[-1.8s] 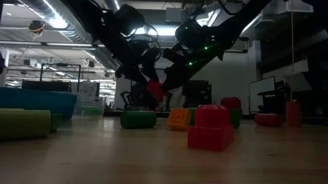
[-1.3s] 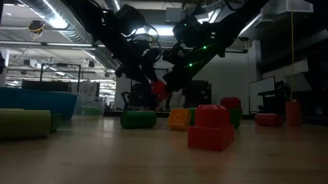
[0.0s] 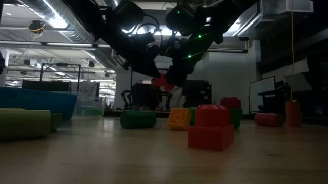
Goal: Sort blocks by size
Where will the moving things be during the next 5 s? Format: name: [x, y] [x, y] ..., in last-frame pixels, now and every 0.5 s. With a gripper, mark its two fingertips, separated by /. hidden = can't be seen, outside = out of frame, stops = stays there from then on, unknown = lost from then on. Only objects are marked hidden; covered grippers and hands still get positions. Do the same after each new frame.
large red building block: [164, 82] [165, 88] [166, 91] [166, 87] [166, 84] [167, 86] [167, 88] [161, 88] [146, 85] [131, 81] [104, 85]
robot's left gripper: [159, 77]/[160, 77] [160, 77]/[162, 77] [163, 74]/[163, 78] [162, 76]/[161, 80] [160, 78]/[157, 83] [159, 89]/[157, 94] [161, 91]/[161, 92] [160, 93]/[160, 93] [157, 94]/[157, 94] [137, 84]/[137, 84] [95, 87]/[95, 87]
robot's right gripper: [169, 79]/[169, 79] [169, 84]/[169, 84] [170, 92]/[170, 92] [167, 81]/[167, 81] [168, 78]/[168, 78] [169, 78]/[169, 78] [165, 75]/[165, 75] [161, 72]/[161, 72] [174, 71]/[173, 71] [210, 58]/[206, 58] [240, 69]/[234, 69]

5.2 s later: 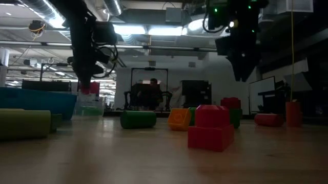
large red building block: [90, 88] [80, 106] stops
small red block: [231, 103] [231, 103] [231, 103] [231, 103] [231, 103] [232, 103] [249, 120] [251, 121] [251, 121] [249, 121] [237, 115]
robot's right gripper: [245, 78]/[240, 78] [250, 88]/[244, 87] [230, 85]/[225, 85] [231, 87]/[221, 86] [240, 88]/[220, 89] [251, 104]/[227, 105] [247, 107]/[231, 108] [256, 109]/[236, 109] [262, 120]/[242, 118] [262, 121]/[243, 119] [252, 121]/[241, 120]

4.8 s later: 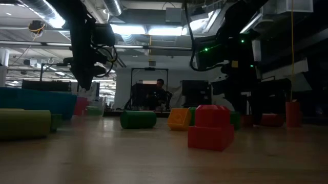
small red block: [247, 121] [221, 108] [195, 95] [172, 83] [162, 73] [160, 71] [160, 70] [159, 70] [157, 70] stops
robot's left gripper: [84, 88]/[87, 90] [86, 87]/[89, 89] [111, 85]/[114, 85] [136, 72]/[140, 68] [146, 62]/[150, 58] [152, 70]/[156, 66] [154, 69]/[158, 64] [152, 70]/[156, 65] [150, 71]/[157, 65] [148, 74]/[154, 69] [148, 74]/[154, 69]
robot's right gripper: [257, 121]/[246, 119] [246, 122]/[235, 121] [204, 103]/[197, 100] [169, 82]/[168, 78] [160, 74]/[160, 70] [159, 73]/[159, 68] [158, 71]/[158, 67] [158, 71]/[158, 67] [156, 71]/[156, 66] stops

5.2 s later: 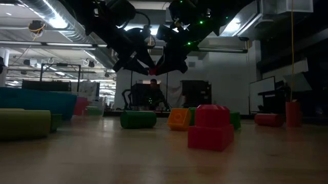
small red block: [155, 70] [155, 70] [148, 54] [143, 43] [141, 40] [140, 39] [139, 39] hidden hidden hidden hidden
robot's left gripper: [148, 74]/[154, 69] [143, 67]/[148, 61] [136, 54]/[141, 46] [134, 50]/[138, 42] [135, 47]/[138, 38] [138, 43]/[140, 35] [138, 42]/[139, 38] [103, 56]/[104, 52] [39, 68]/[41, 65] [47, 74]/[53, 70] [120, 62]/[124, 55]
robot's right gripper: [155, 70]/[155, 65] [156, 70]/[155, 66] [148, 56]/[149, 52] [141, 40]/[142, 37] [139, 39]/[140, 35] [138, 37]/[139, 34] [138, 37]/[139, 34] [161, 54]/[158, 50] [200, 72]/[190, 70] [205, 74]/[194, 72] [234, 75]/[220, 76]

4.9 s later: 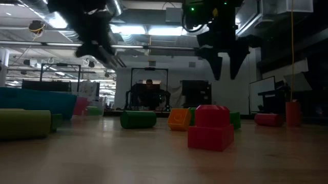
small orange block: hidden hidden hidden hidden hidden [137, 101] [84, 71] hidden hidden hidden hidden
red cylinder: [269, 120] [269, 120] [269, 120] [269, 120] [269, 120] [269, 120] [269, 120] [269, 120] [271, 120] [276, 120] [281, 121]
robot's left gripper: [109, 63]/[114, 56] [134, 95]/[138, 90] [145, 104]/[149, 99] [147, 114]/[151, 111] [147, 119]/[149, 119] [139, 101]/[140, 99] [88, 66]/[89, 64] [31, 71]/[32, 70] [25, 82]/[27, 82] [28, 83]/[29, 82] [29, 83]/[31, 82]
robot's right gripper: [233, 75]/[219, 76] [243, 68]/[227, 70] [250, 65]/[235, 65] [260, 78]/[245, 77] [259, 82]/[251, 81] [263, 103]/[258, 100] [262, 103]/[258, 101] [261, 104]/[258, 101] [267, 112]/[265, 109] [259, 116]/[258, 113] [273, 108]/[271, 105]

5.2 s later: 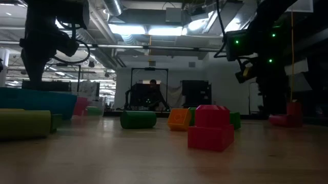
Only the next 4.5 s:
red cylinder: [283, 121] [284, 121] [286, 121] [270, 118] [195, 66] [170, 27] [167, 13] [166, 12] [161, 16] [152, 21]
robot's left gripper: [34, 83]/[36, 82] [38, 83]/[39, 82] [38, 83]/[39, 82] [67, 82]/[69, 78] [116, 59]/[117, 54] [147, 20]/[147, 15] [166, 24]/[167, 21] [172, 21]/[173, 19] [172, 22]/[173, 20] [168, 27]/[169, 25]
robot's right gripper: [276, 111]/[275, 107] [274, 111]/[277, 107] [278, 124]/[282, 120] [262, 119]/[263, 118] [178, 59]/[180, 62] outside/[162, 3] outside/[161, 2] outside/[161, 2] outside/[162, 3] outside

